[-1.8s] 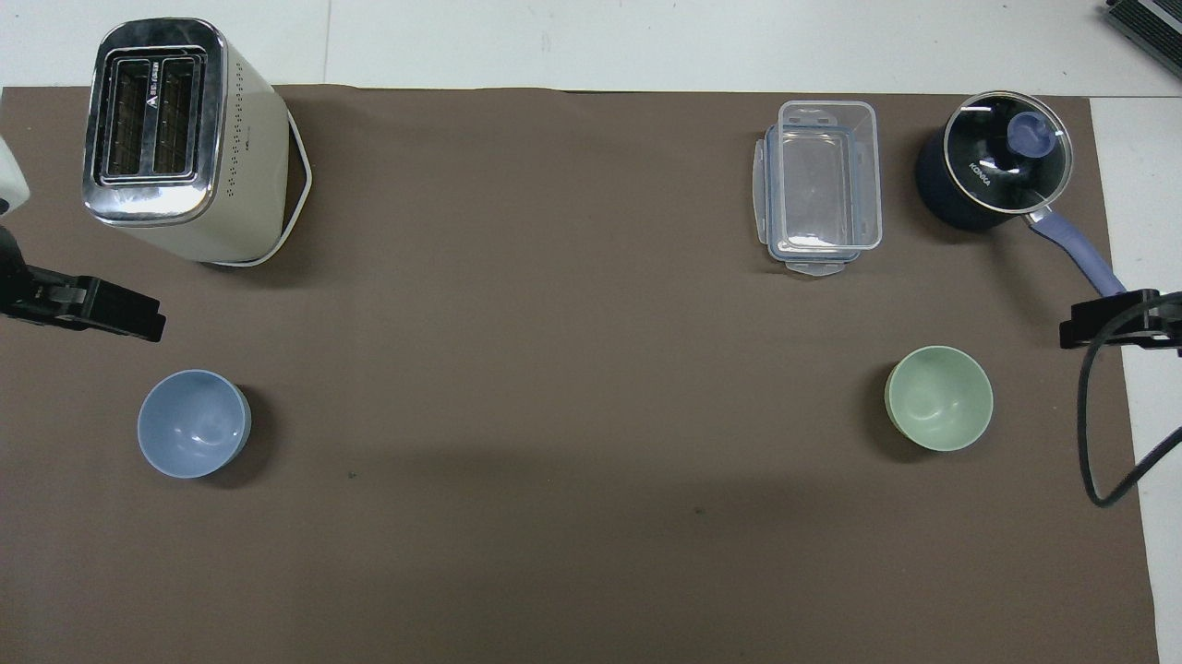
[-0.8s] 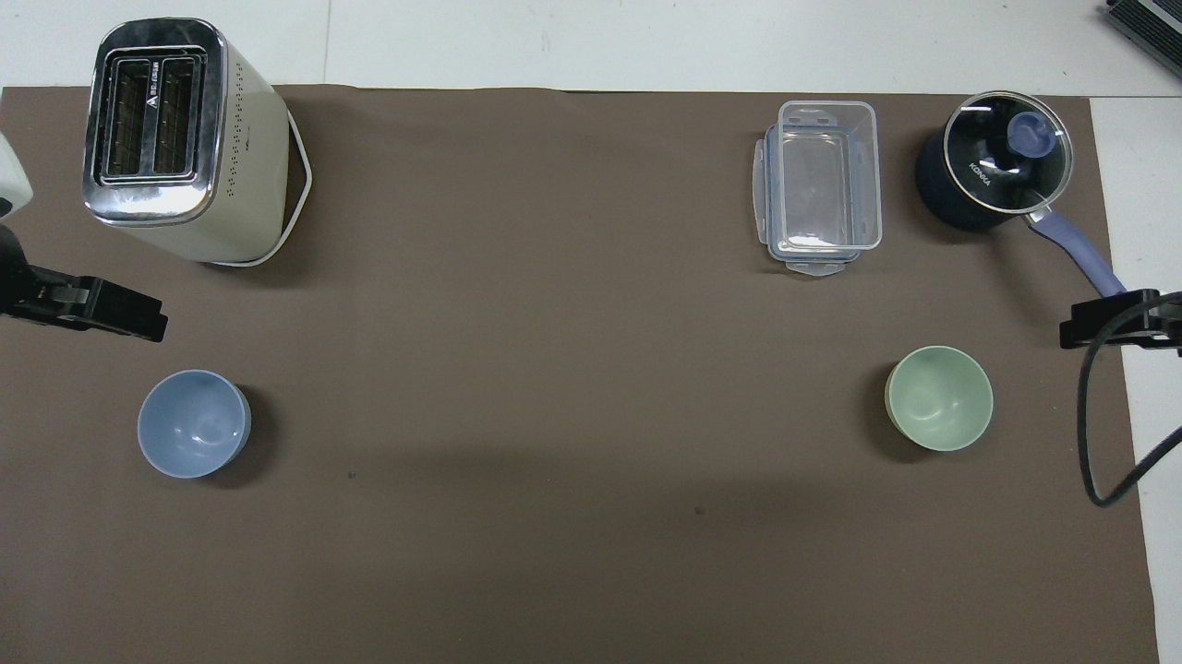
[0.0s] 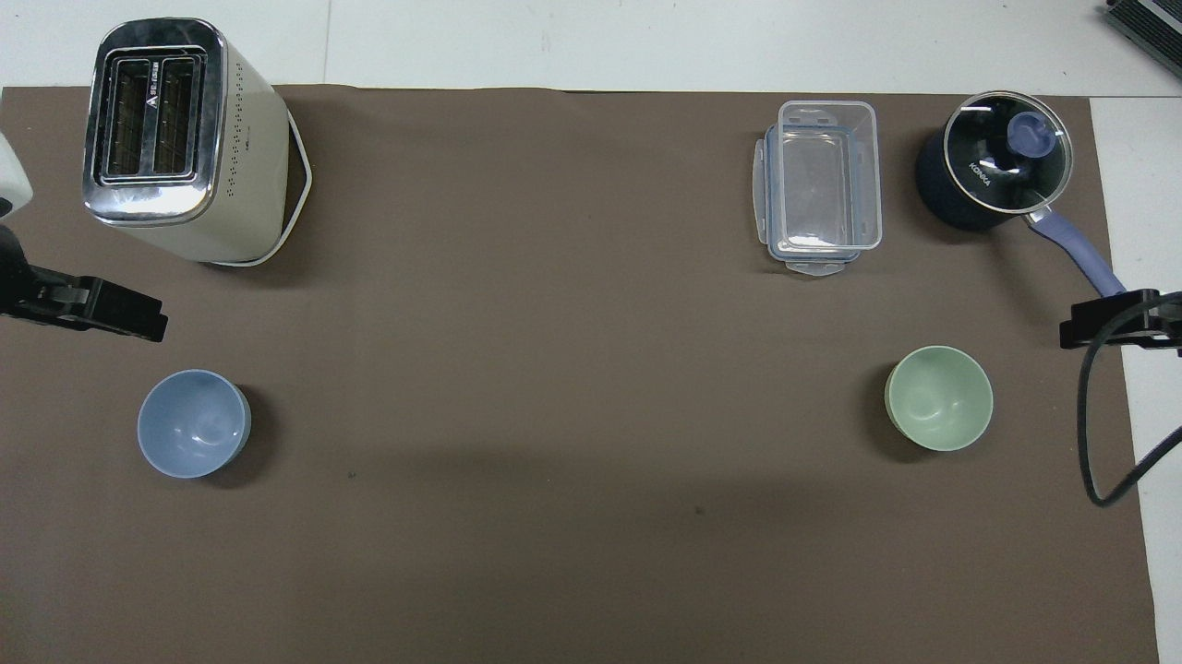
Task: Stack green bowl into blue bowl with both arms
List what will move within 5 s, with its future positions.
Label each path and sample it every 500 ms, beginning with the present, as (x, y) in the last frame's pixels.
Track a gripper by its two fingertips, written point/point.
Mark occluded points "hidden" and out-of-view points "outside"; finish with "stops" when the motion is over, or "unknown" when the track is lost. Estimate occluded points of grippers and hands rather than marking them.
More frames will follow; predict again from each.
robot's left gripper: (152, 326)/(46, 312) (152, 326)/(46, 312) (152, 326)/(45, 312) (152, 326)/(45, 312) (152, 326)/(45, 312) (168, 331)/(66, 318) (143, 349)/(52, 335) (128, 374)/(51, 358) (154, 393)/(100, 380) (163, 400)/(123, 392) (163, 401)/(140, 397)

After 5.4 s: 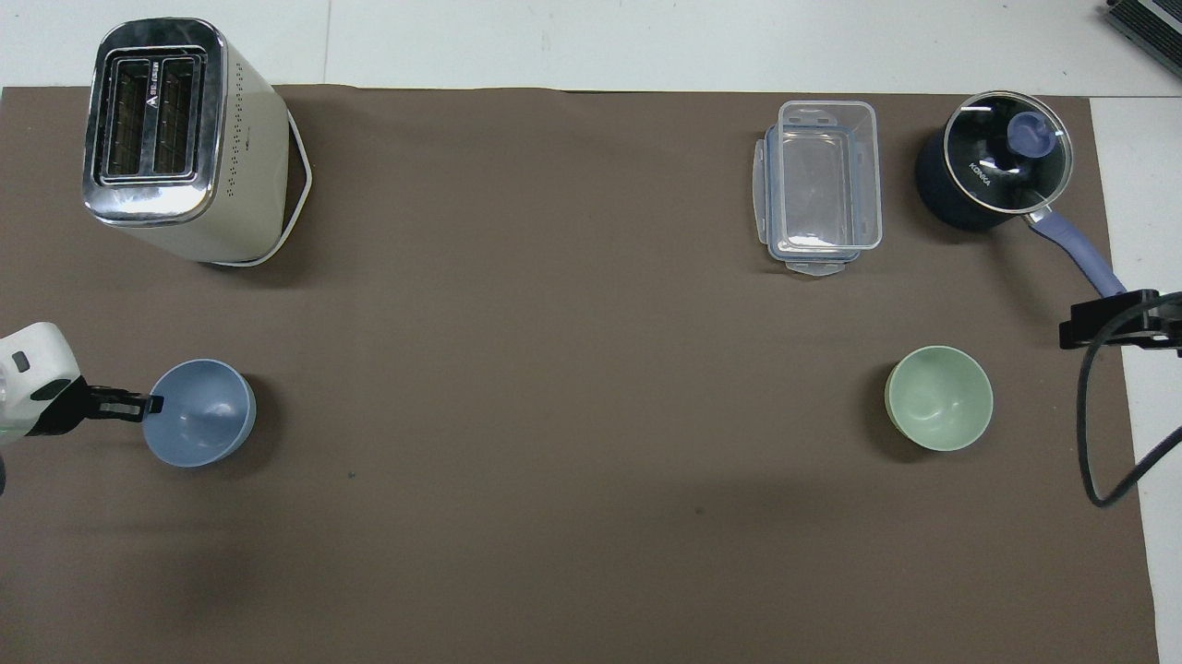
blue bowl: (198, 411) (224, 407) (310, 398) (431, 400) (505, 405) (533, 409) stops
robot's left gripper: (154, 402)/(152, 401) (163, 393)/(161, 393) (259, 382)/(257, 382) (385, 390)/(382, 390) (464, 395)/(461, 395) (487, 401)/(485, 401) (500, 404)/(480, 403) (518, 394)/(453, 391) (435, 369)/(361, 363) (277, 331)/(190, 316) (153, 302)/(49, 282)
robot's right gripper: (1180, 343)/(1070, 335) (1180, 343)/(1070, 335) (1179, 345)/(1069, 341) (1176, 346)/(1066, 343) (1177, 353)/(1068, 349) outside/(1083, 353) outside/(1078, 356) (1139, 348)/(1043, 353) (1057, 344)/(981, 357) (1015, 359)/(950, 374) (1006, 372)/(949, 386)

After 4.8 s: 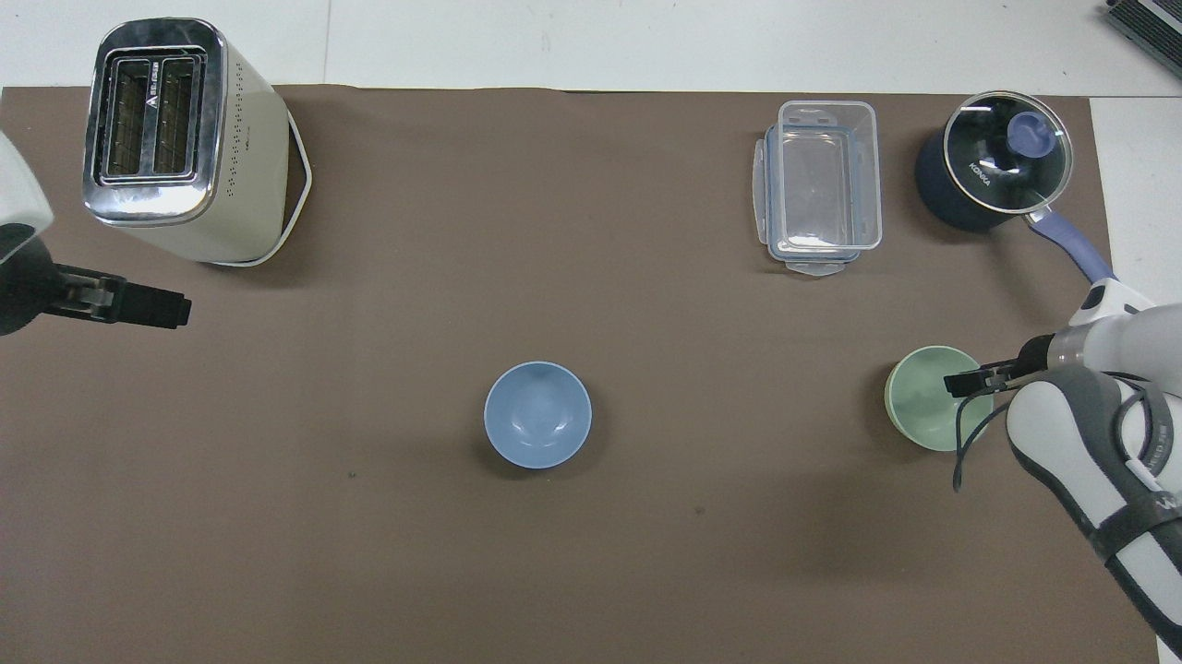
green bowl: (938, 398) (938, 398) (931, 394) (945, 367) (857, 350) (718, 356) (595, 375) (536, 395) (531, 400) (531, 395) (533, 405)
robot's left gripper: (177, 309)/(77, 292) (147, 287)/(45, 268) (143, 337)/(47, 311) (139, 342)/(42, 316) (134, 331)/(36, 305) stops
robot's right gripper: (1011, 368)/(951, 383) (989, 377)/(956, 385) (973, 382)/(971, 383) (1004, 350)/(1001, 351) (911, 337)/(907, 338) (766, 354)/(762, 354) (641, 383)/(637, 383) (593, 400)/(590, 400) (587, 407)/(584, 406) (584, 398)/(581, 398) (588, 409)/(585, 409)

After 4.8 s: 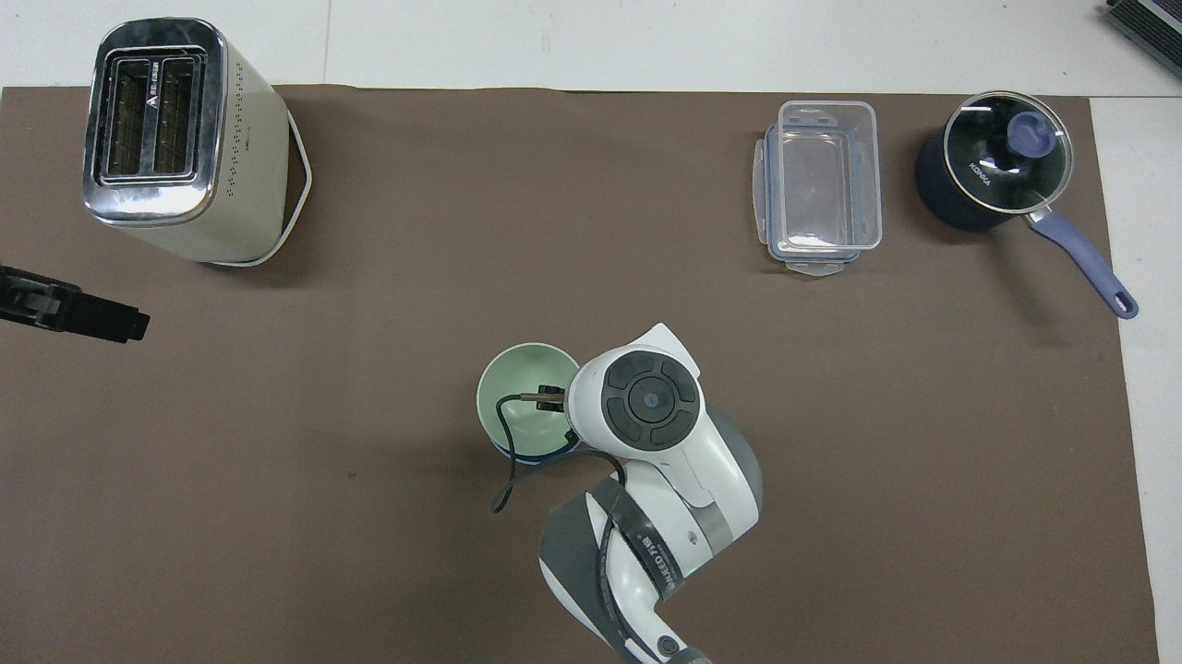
robot's right gripper: (586, 404)/(583, 404) (587, 422)/(583, 421) (589, 424)/(585, 424) (614, 420)/(564, 416) (723, 342)/(649, 332) (886, 305)/(800, 298) (1032, 348)/(940, 340) (1139, 370)/(1047, 362) outside/(1086, 321) outside/(1090, 336) outside/(1087, 339)

